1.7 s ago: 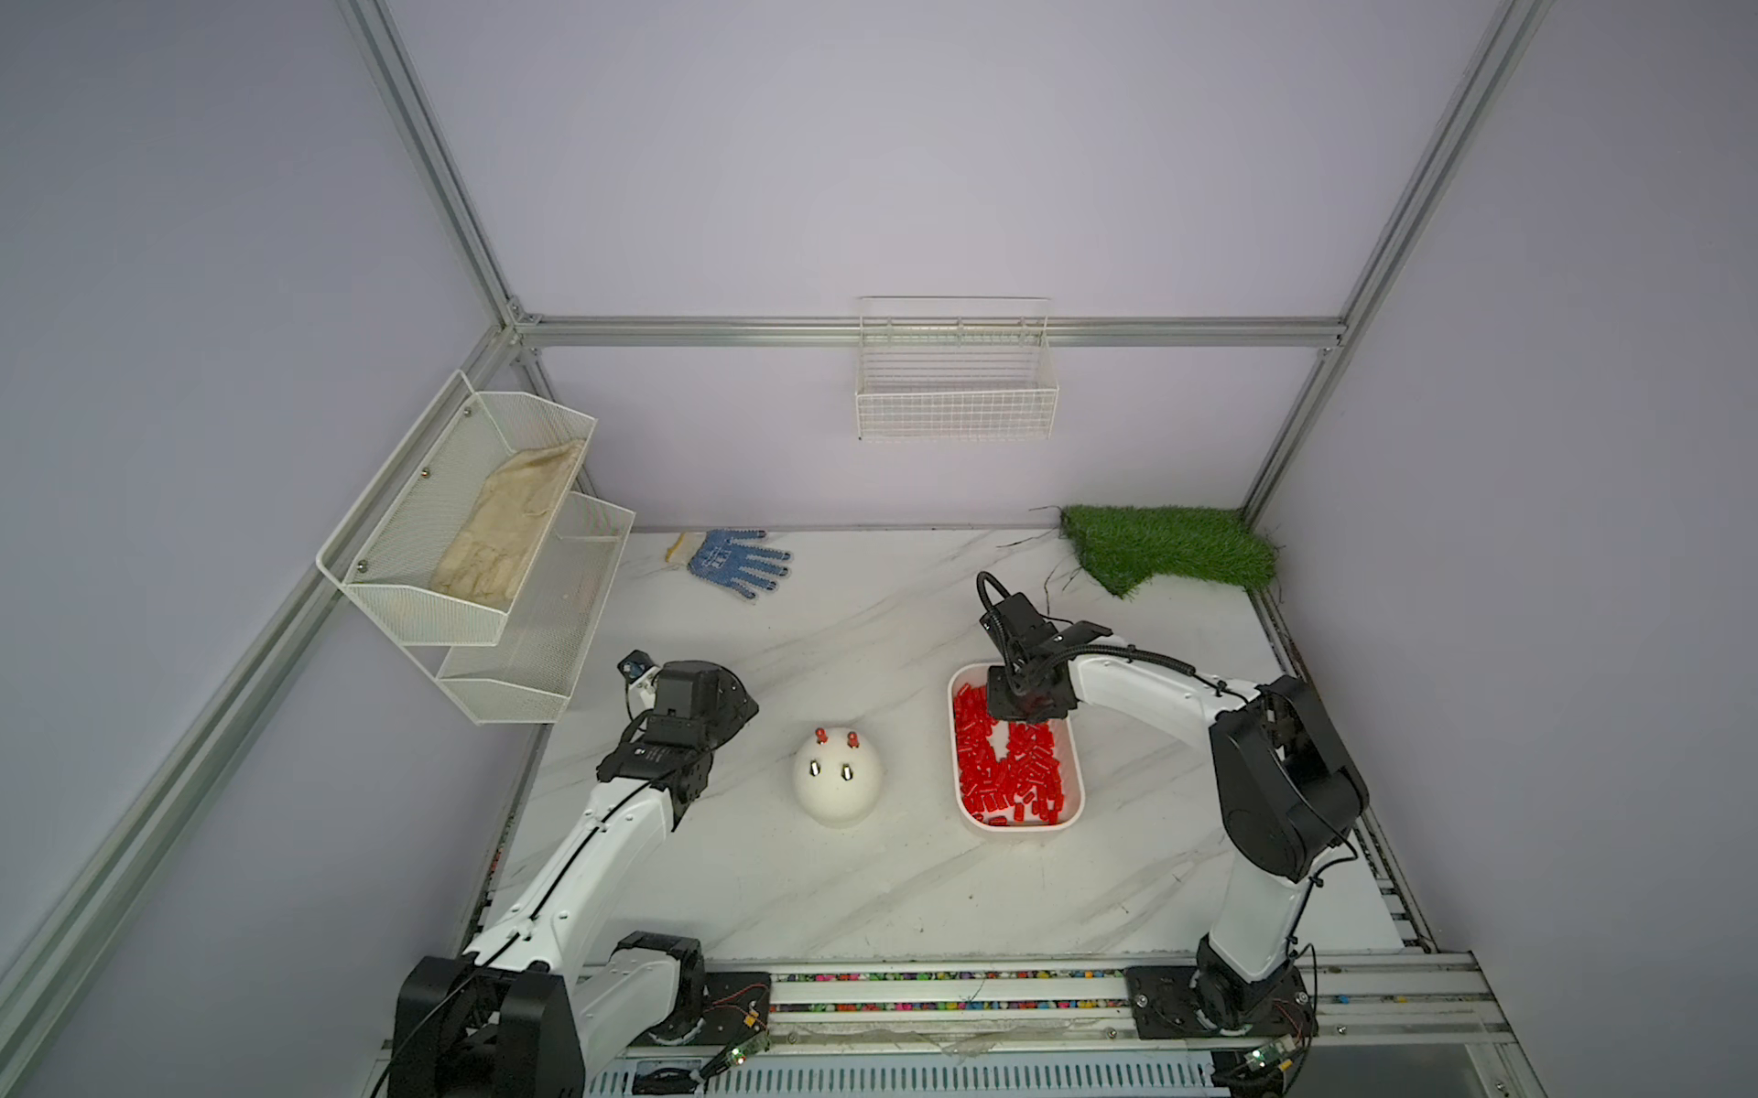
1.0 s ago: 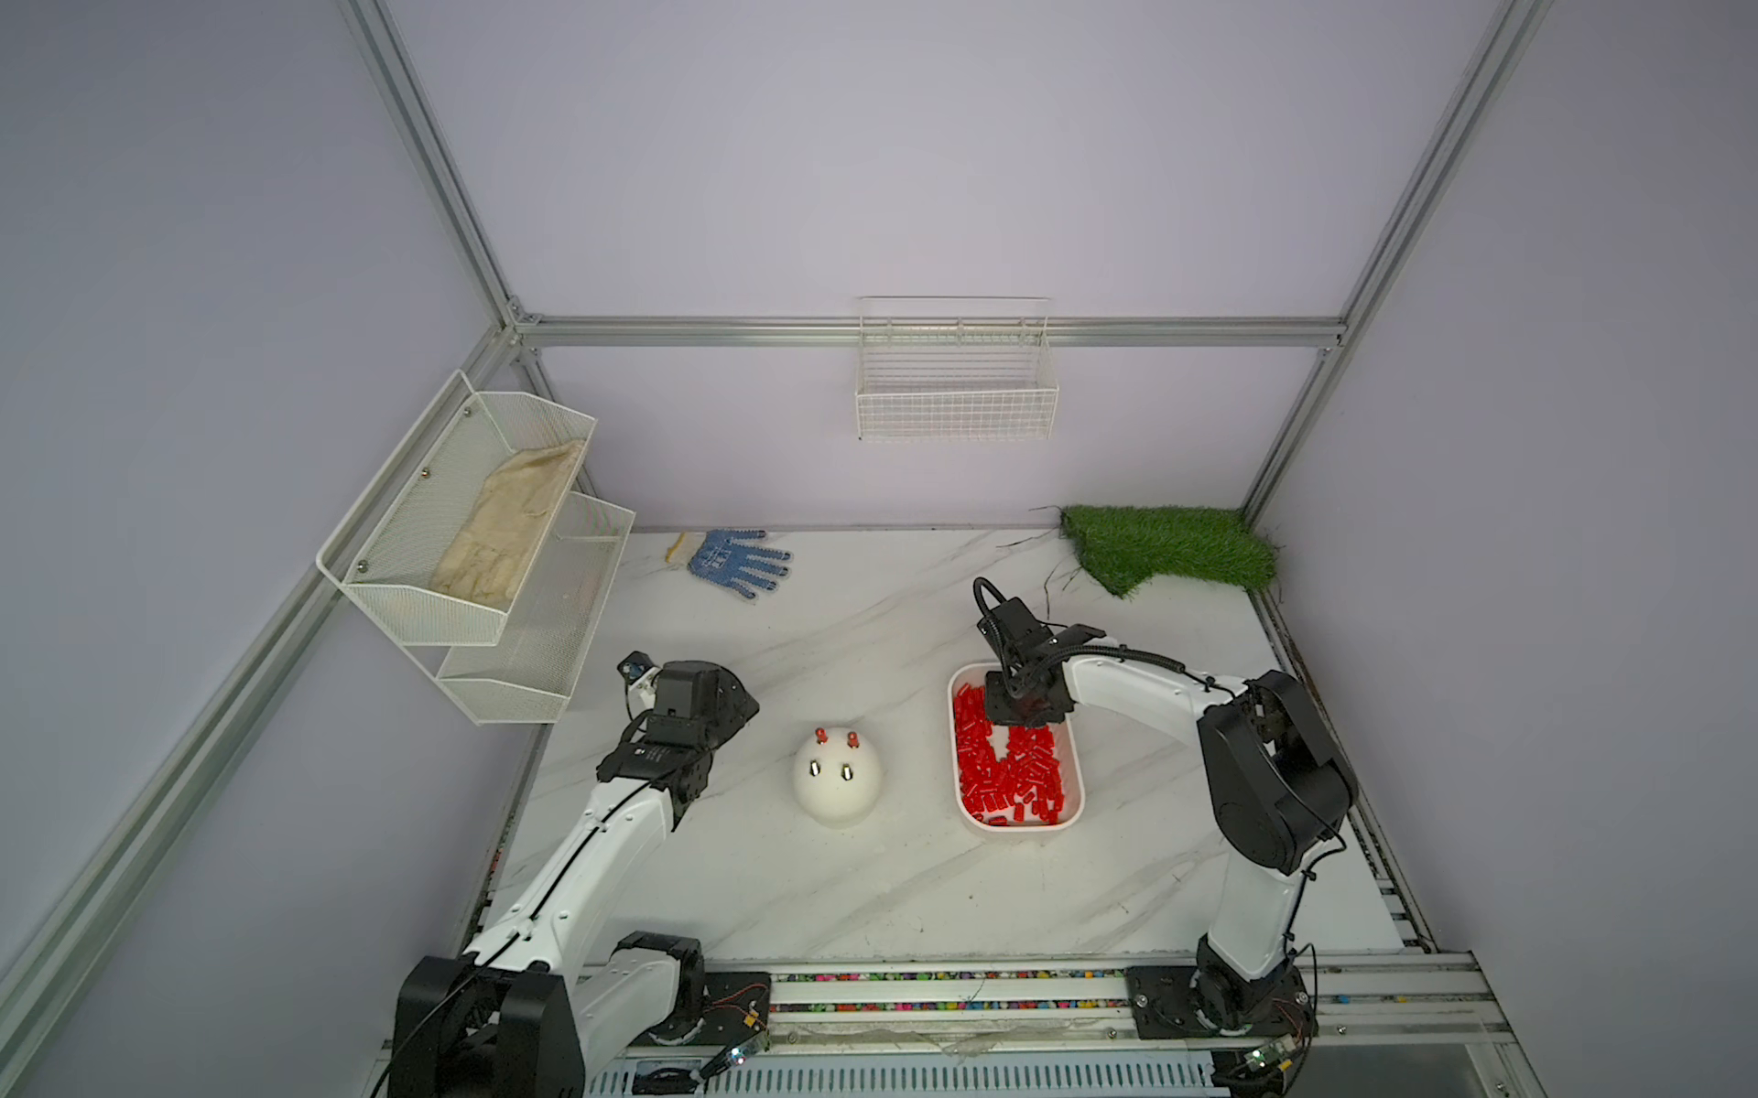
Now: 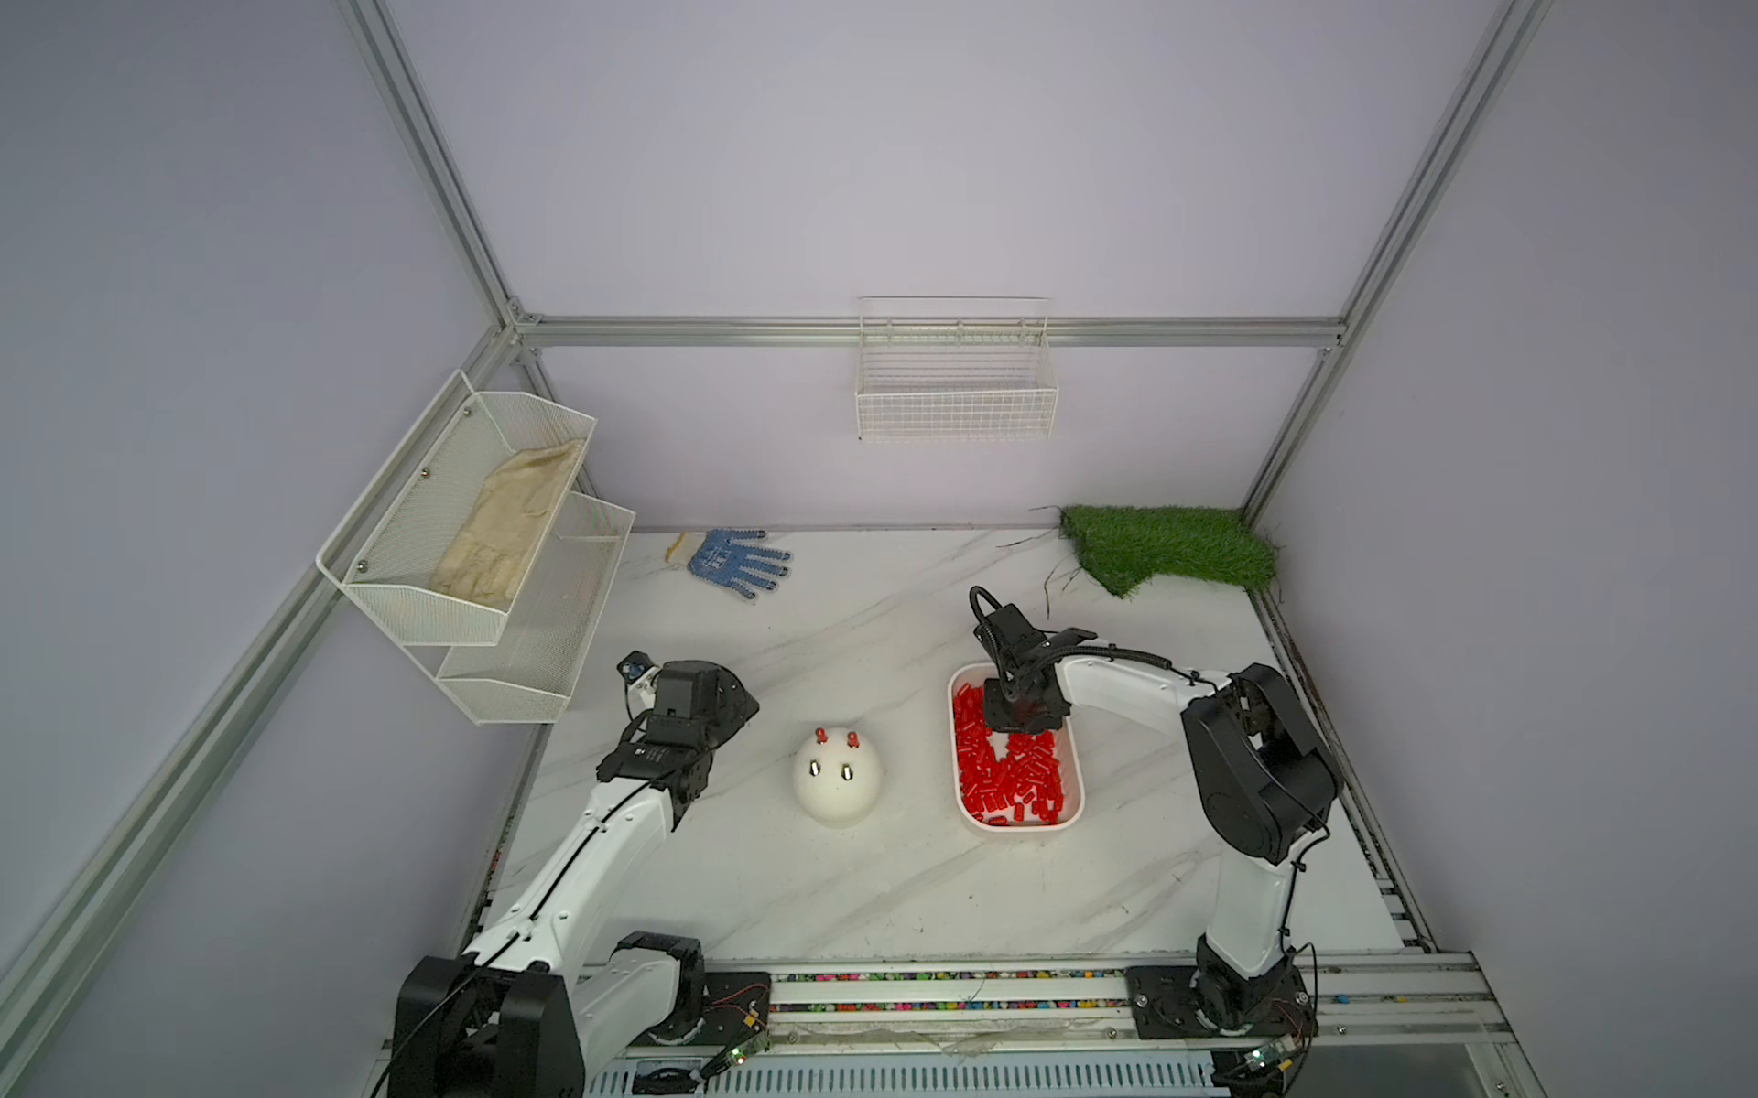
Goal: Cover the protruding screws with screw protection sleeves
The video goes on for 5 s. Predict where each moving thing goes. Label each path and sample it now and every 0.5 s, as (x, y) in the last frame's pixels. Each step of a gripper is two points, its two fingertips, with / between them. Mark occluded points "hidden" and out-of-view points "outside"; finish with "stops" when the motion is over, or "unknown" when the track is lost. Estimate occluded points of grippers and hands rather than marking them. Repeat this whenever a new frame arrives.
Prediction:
robot's right gripper: (1003, 721)/(1015, 722) (1006, 719)/(1014, 720) (997, 692)/(1004, 692) (907, 668)/(915, 667) (847, 698)/(855, 696) (838, 732)/(846, 729) (834, 748)/(842, 746) stops

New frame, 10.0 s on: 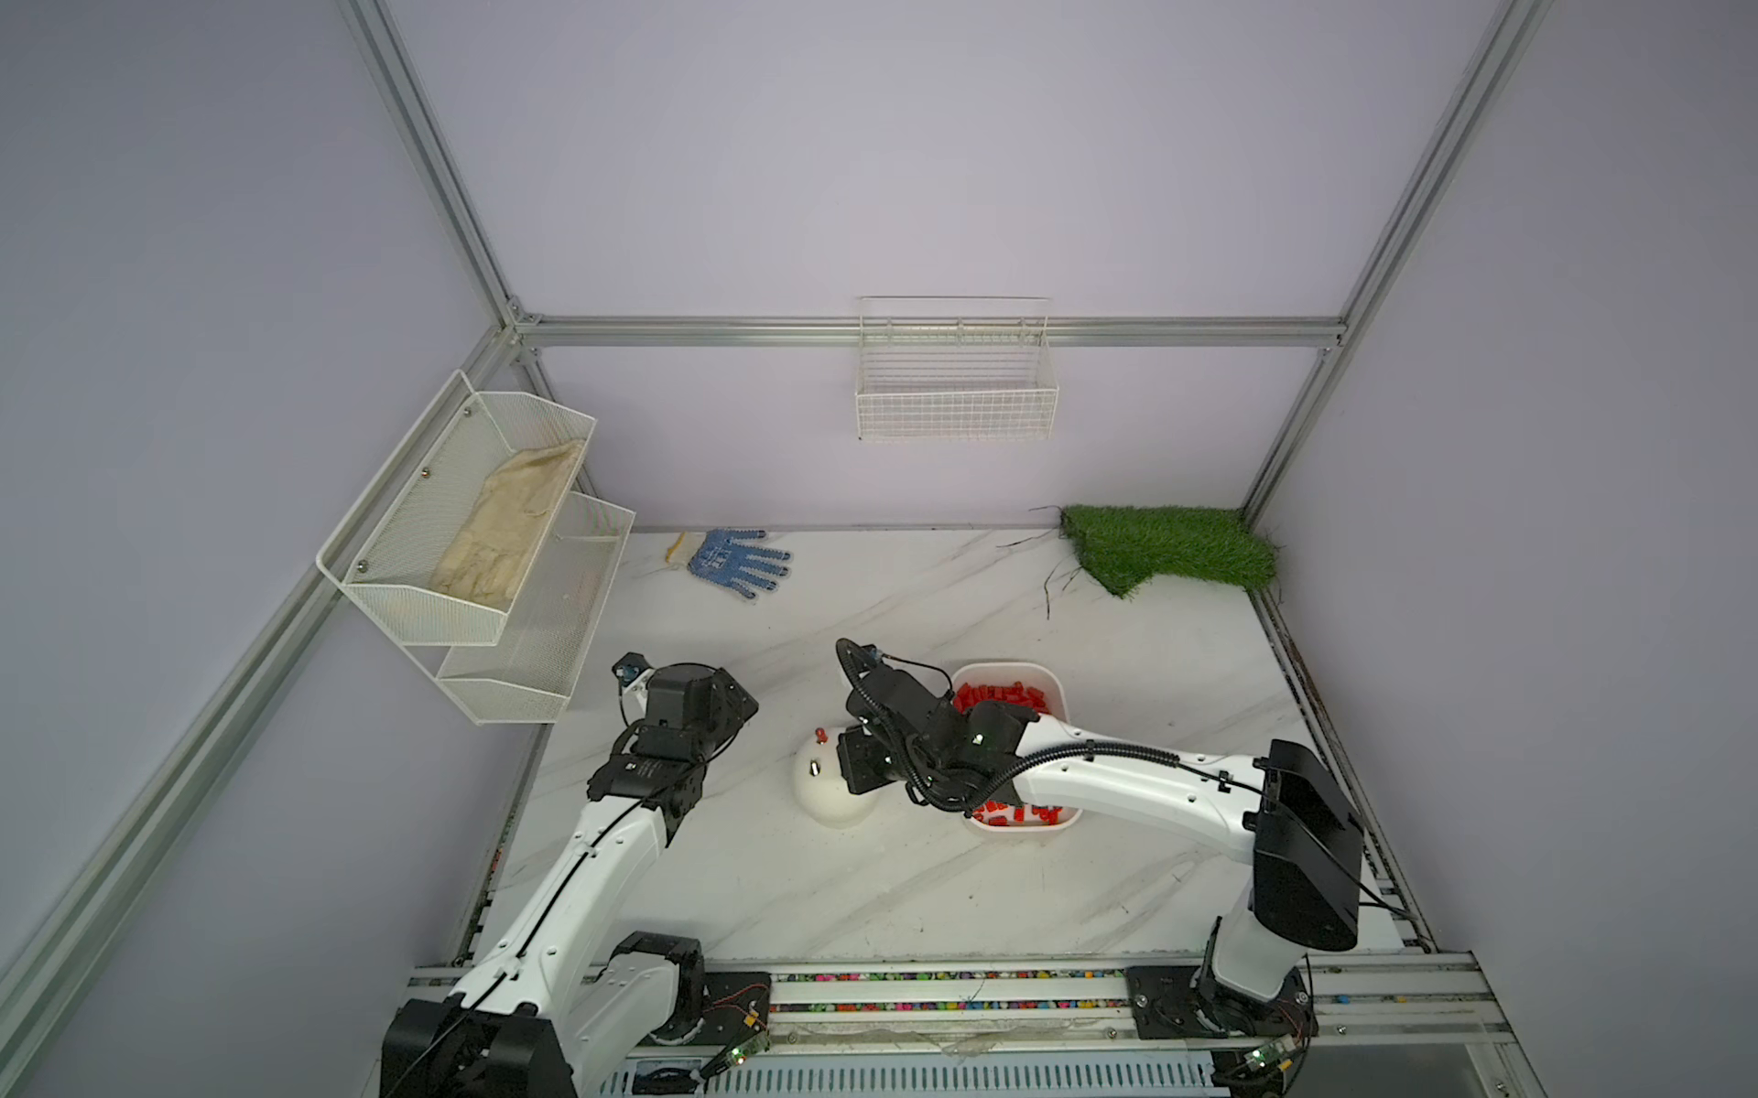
robot's right gripper: (838, 754)/(846, 751) (840, 759)/(848, 756) (840, 764)/(849, 762) (837, 772)/(849, 768) (832, 765)/(861, 756) (912, 705)/(918, 705) (887, 723)/(890, 722) (847, 765)/(850, 764) (842, 765)/(845, 764) (844, 756)/(848, 755) (932, 679)/(939, 679)

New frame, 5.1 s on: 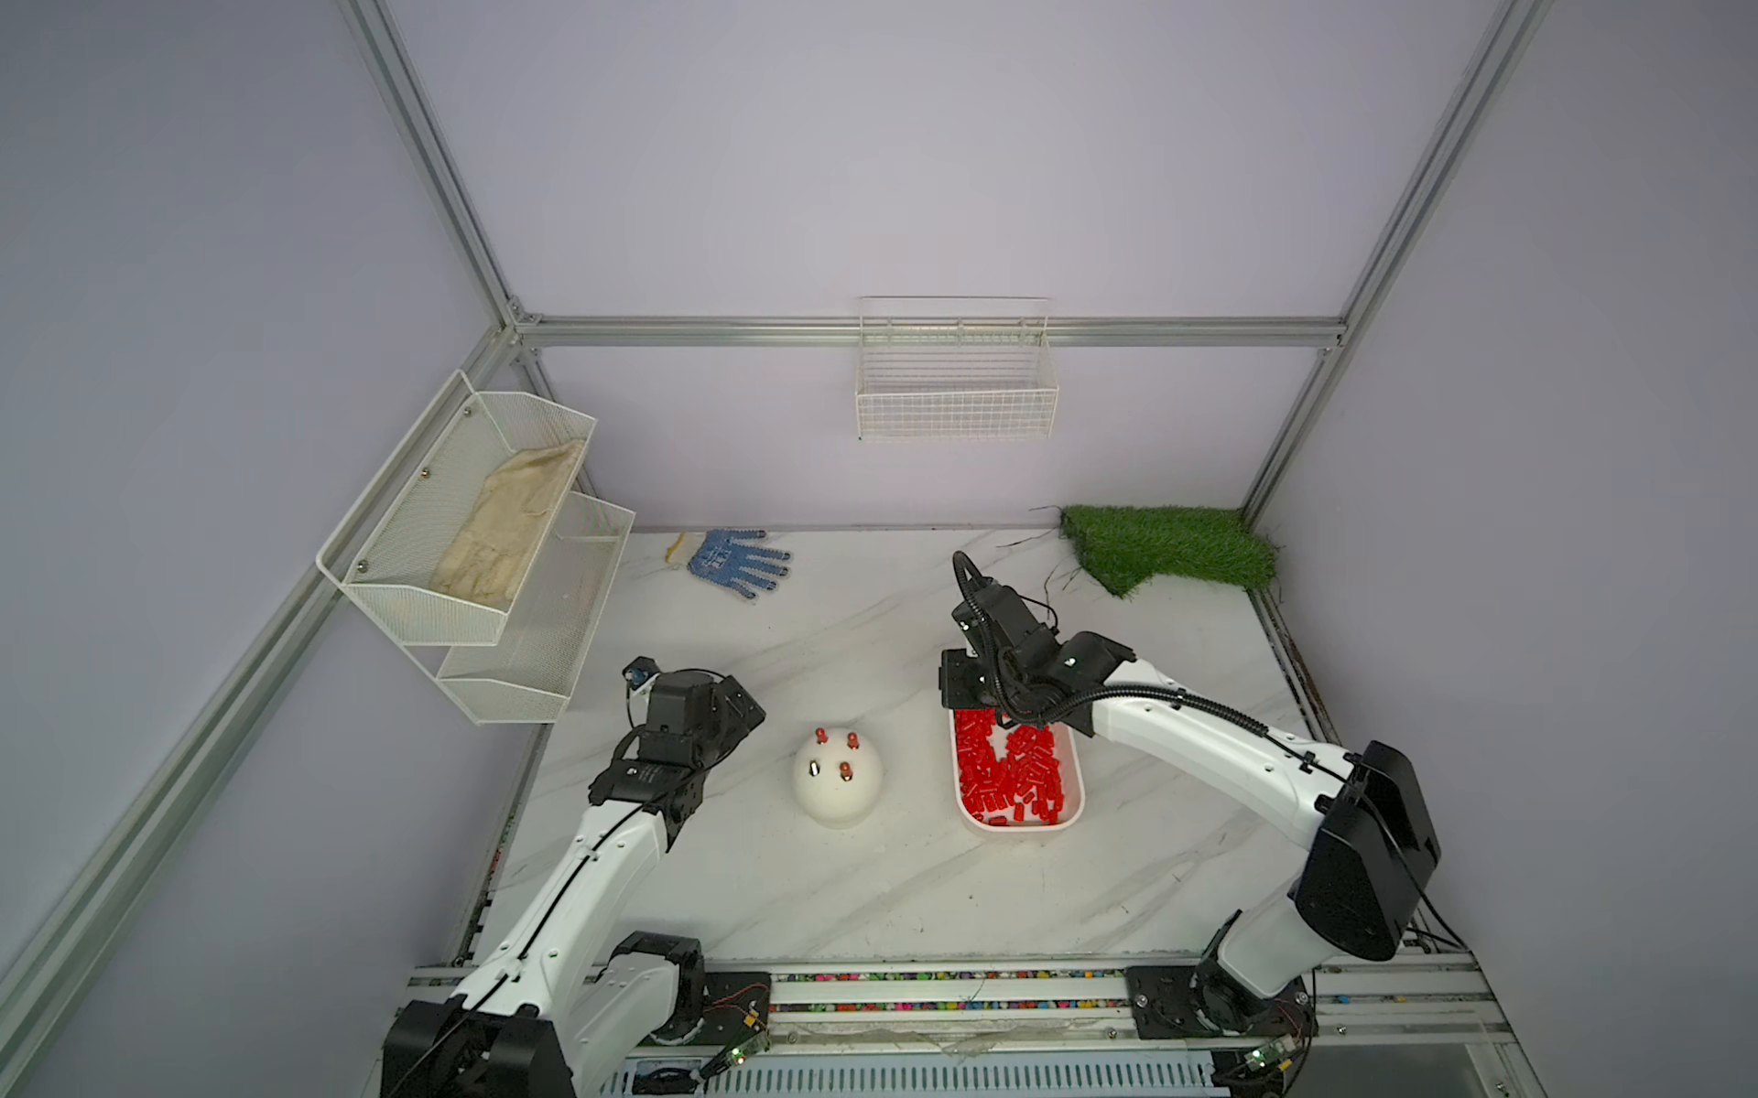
robot's right gripper: (942, 679)/(949, 679) (986, 695)/(993, 696) (1010, 711)/(1020, 710) (1007, 719)/(1019, 717) (1011, 735)/(1020, 734) (1009, 750)/(1020, 748) (1001, 751)/(1016, 749) (1000, 749)/(1017, 747) (1005, 741)/(1018, 740) (998, 727)/(1012, 725) (998, 722)/(1011, 720)

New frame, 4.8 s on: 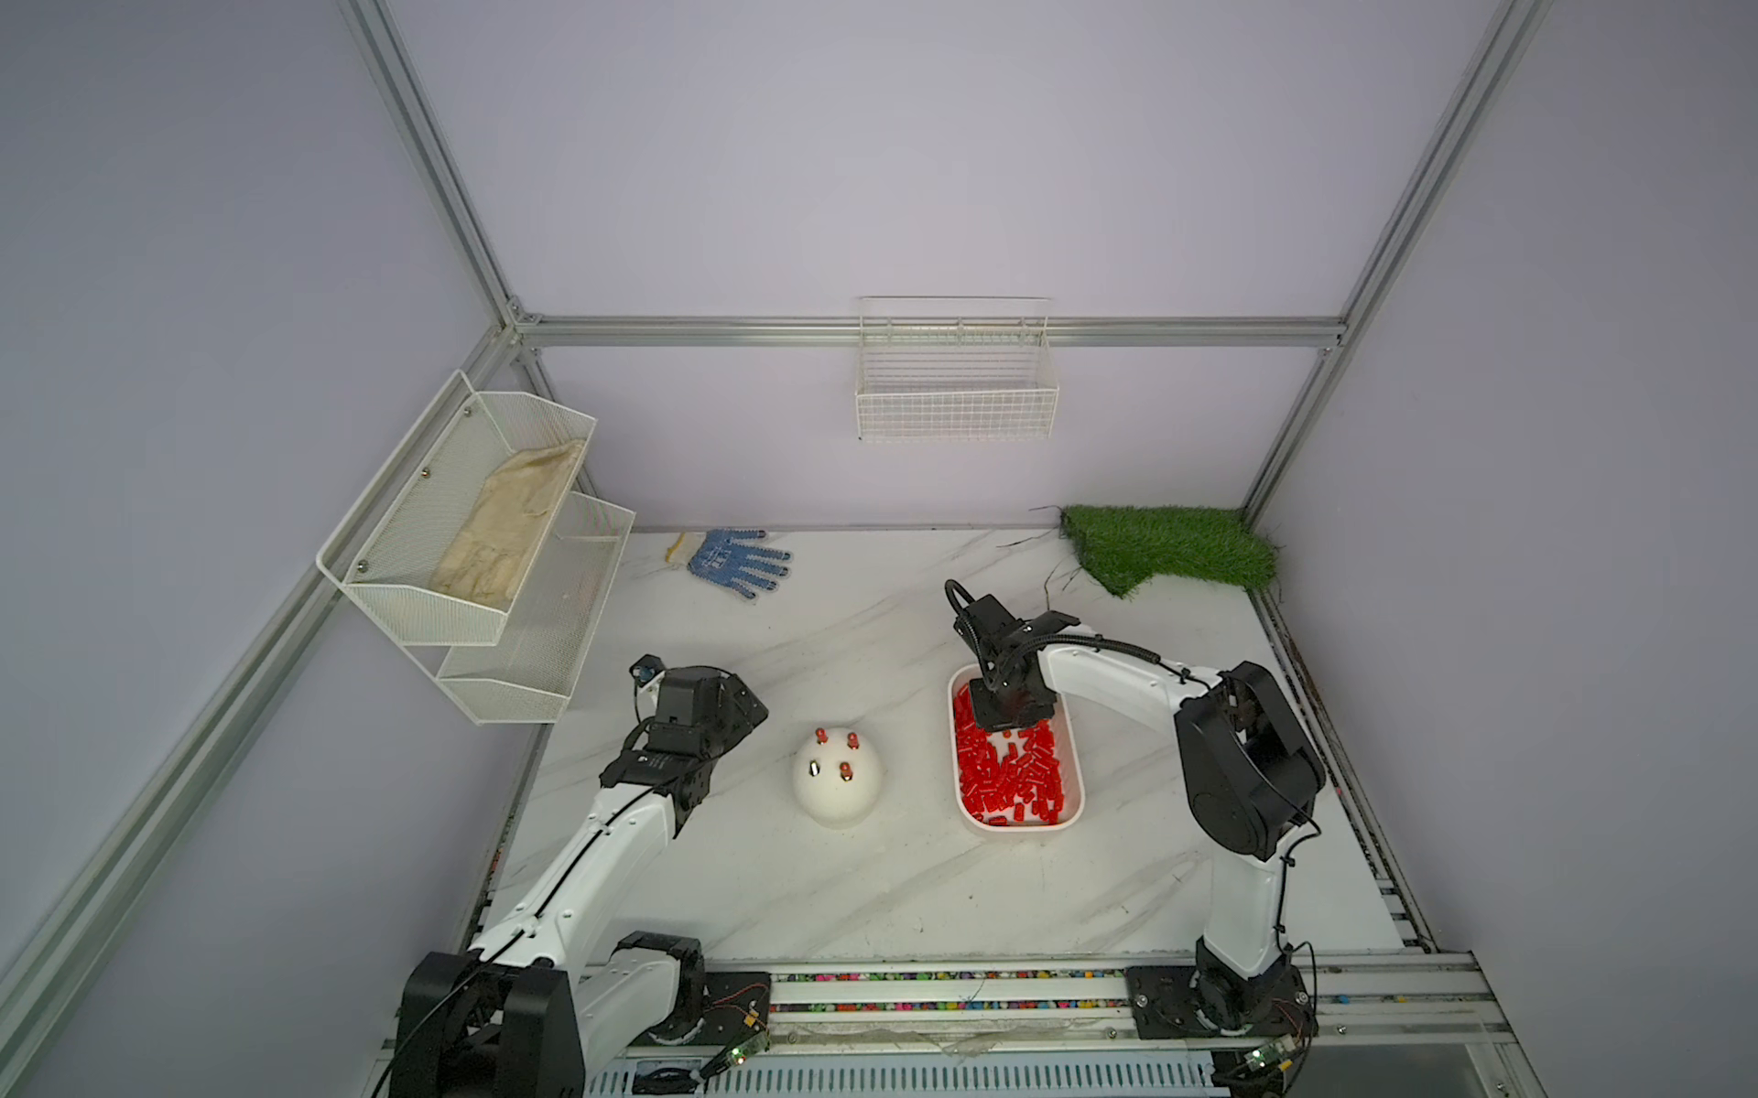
red screw sleeve: (1008, 730) hidden hidden hidden hidden hidden (929, 585) (921, 578) (916, 576) (906, 579) (902, 577)
robot's left gripper: (690, 737)/(746, 693) (690, 737)/(745, 693) (690, 738)/(745, 694) (713, 698)/(769, 662) (784, 674)/(838, 653) (873, 630)/(907, 616) (913, 613)/(921, 602) (906, 595)/(909, 589) stops
robot's right gripper: (995, 721)/(1009, 719) (1000, 725)/(1012, 723) (1000, 725)/(1010, 724) (994, 691)/(1003, 691) (970, 663)/(979, 664) (941, 604)/(948, 606) (925, 570)/(931, 574) (920, 557)/(926, 562) (914, 559)/(920, 563) (898, 570)/(904, 574) (894, 568)/(899, 572)

